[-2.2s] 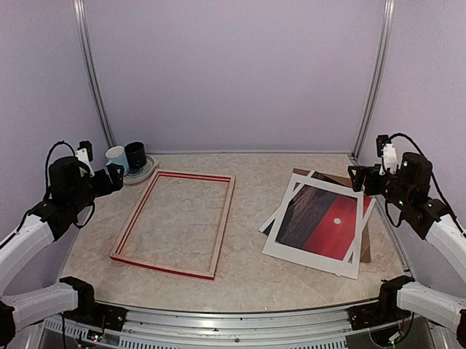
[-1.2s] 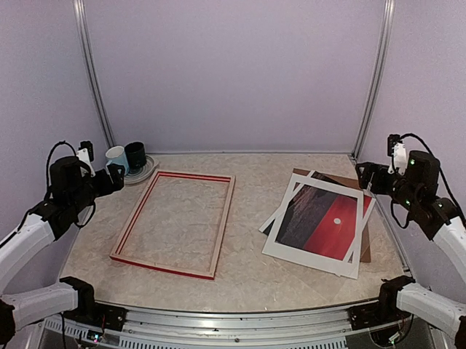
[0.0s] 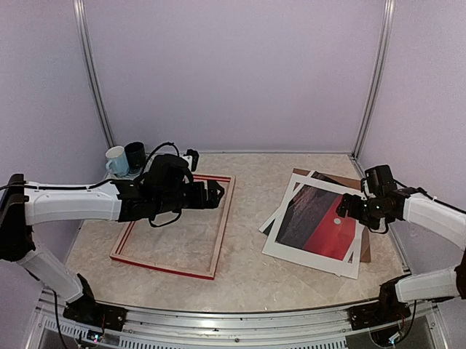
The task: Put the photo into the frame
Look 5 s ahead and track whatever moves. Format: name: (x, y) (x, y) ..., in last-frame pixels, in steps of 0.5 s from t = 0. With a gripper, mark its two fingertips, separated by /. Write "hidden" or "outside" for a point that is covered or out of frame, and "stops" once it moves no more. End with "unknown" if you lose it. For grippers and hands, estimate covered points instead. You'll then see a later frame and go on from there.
clear plastic sheet: (312, 233) (312, 233) (312, 233) (312, 233) (312, 233) (312, 233) (312, 233) (311, 232) (310, 232) (306, 230) (295, 226)
robot's left gripper: (195, 191)/(223, 191) (233, 211)/(260, 213) (246, 228)/(272, 228) (251, 234)/(276, 233) (250, 236)/(274, 234) (249, 240)/(271, 237) (253, 243)/(274, 239) (260, 240)/(275, 234) (263, 238)/(269, 236) (263, 240)/(263, 240) (256, 238)/(256, 238)
robot's right gripper: (337, 209)/(361, 219) (336, 217)/(360, 228) (334, 222)/(358, 233) (331, 228)/(355, 238) (329, 225)/(353, 234) (329, 224)/(352, 232) (328, 223)/(351, 232) (328, 223)/(351, 232) (327, 223)/(350, 232) (328, 226)/(351, 234) (331, 224)/(355, 233)

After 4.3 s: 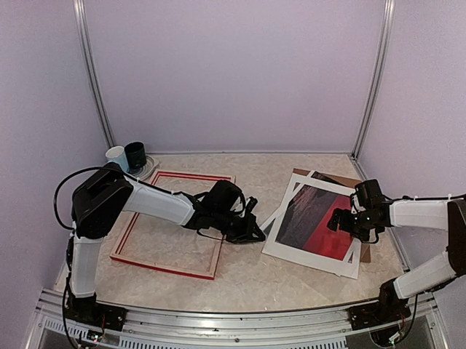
clear plastic sheet: (309, 232) (299, 227) (287, 223) (251, 222) (219, 223) (208, 226) (202, 227) (198, 228) (196, 228) stops
robot's left gripper: (263, 239)/(264, 239) (259, 242)/(259, 242) (243, 230)/(244, 230) (203, 231)/(204, 231) (167, 235)/(168, 235) (157, 242)/(157, 241) (151, 244)/(152, 244) (148, 247)/(148, 247) (145, 248)/(150, 246) (130, 242)/(153, 228) (122, 221)/(143, 204)
robot's right gripper: (328, 225)/(351, 233) (330, 226)/(353, 235) (334, 216)/(357, 225) (332, 214)/(355, 224) (311, 219)/(333, 227) (267, 219)/(290, 224) (236, 222)/(259, 230) (226, 219)/(245, 231) (228, 225)/(239, 234) (229, 229)/(236, 235) (229, 230)/(234, 234)

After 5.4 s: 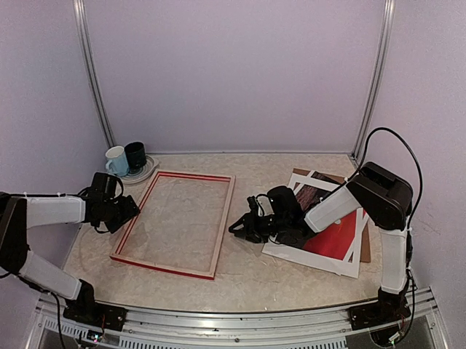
red wooden picture frame: (178, 221) (178, 221) (187, 220) (196, 218) (207, 229) (210, 233) stops
clear plastic sheet: (194, 228) (194, 227) (198, 224) (201, 220) (208, 218) (211, 222) (212, 218) (216, 208) (211, 197) (190, 204) (202, 231)
robot's left gripper: (122, 222)/(138, 209) (123, 219)/(136, 211) (134, 221)/(141, 217) (146, 227)/(150, 225) (157, 236)/(161, 235) (153, 241)/(165, 237) (144, 228)/(160, 218) (134, 224)/(150, 213) (127, 226)/(145, 212) (120, 227)/(137, 211) (116, 227)/(133, 210)
robot's right gripper: (229, 231)/(234, 235) (229, 229)/(235, 233) (231, 229)/(236, 232) (240, 221)/(244, 222) (250, 211)/(252, 211) (254, 215)/(255, 215) (250, 205)/(250, 205) (247, 194)/(247, 195) (236, 174)/(236, 174) (213, 170)/(213, 170) (235, 232)/(235, 232)

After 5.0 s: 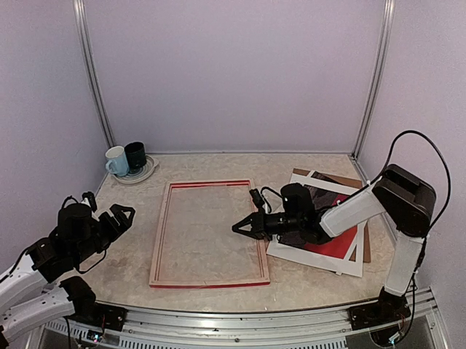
robot's left gripper: (116, 227)/(133, 210) (117, 230)/(134, 213) (118, 233)/(135, 216) (118, 233)/(136, 216) (119, 235)/(136, 218) stops
robot's right gripper: (232, 228)/(232, 228) (238, 229)/(238, 229) (239, 228)/(239, 228) (241, 229)/(241, 229) (241, 231)/(241, 231) (243, 232)/(243, 232) (244, 232)/(244, 232) (245, 233)/(246, 233) (246, 230)/(247, 230) stops

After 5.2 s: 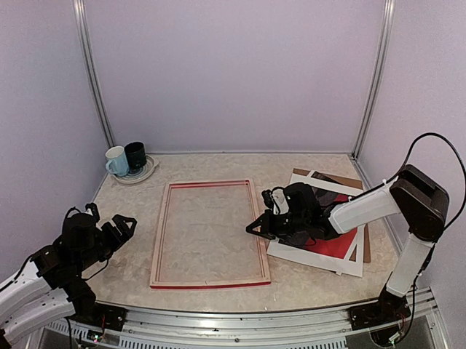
robot's left gripper: (119, 238)/(135, 221) (118, 238)/(135, 221) (118, 238)/(135, 221) (118, 238)/(134, 220) (118, 239)/(135, 221) (118, 239)/(135, 222) (119, 241)/(136, 224) (124, 244)/(142, 228) (130, 245)/(148, 230) (131, 248)/(149, 233) (131, 249)/(149, 234)
robot's right gripper: (248, 229)/(248, 229) (248, 230)/(248, 230) (248, 230)/(249, 230) (250, 230)/(250, 230) (246, 229)/(253, 232) (247, 229)/(260, 232) (256, 219)/(272, 220) (261, 208)/(273, 207) (256, 216)/(267, 214) (254, 215)/(265, 212) (250, 219)/(262, 216)

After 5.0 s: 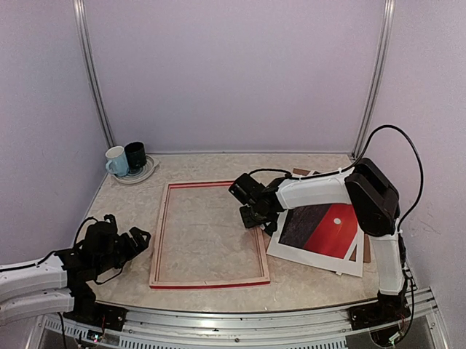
robot's left gripper: (131, 249)/(149, 234) (132, 249)/(150, 234) (136, 246)/(156, 234) (143, 242)/(161, 233) (144, 237)/(165, 228) (163, 193)/(189, 185) (184, 210)/(209, 207) (188, 216)/(212, 212) (190, 217)/(214, 213) (195, 207)/(220, 203) (239, 204)/(265, 205)
robot's right gripper: (250, 219)/(262, 216) (250, 217)/(266, 212) (246, 210)/(261, 205) (255, 222)/(269, 217) (253, 222)/(270, 216) (256, 216)/(280, 210) (307, 209)/(332, 213) (316, 217)/(338, 223) (305, 230)/(327, 231) (333, 228)/(357, 238) (342, 242)/(367, 254)

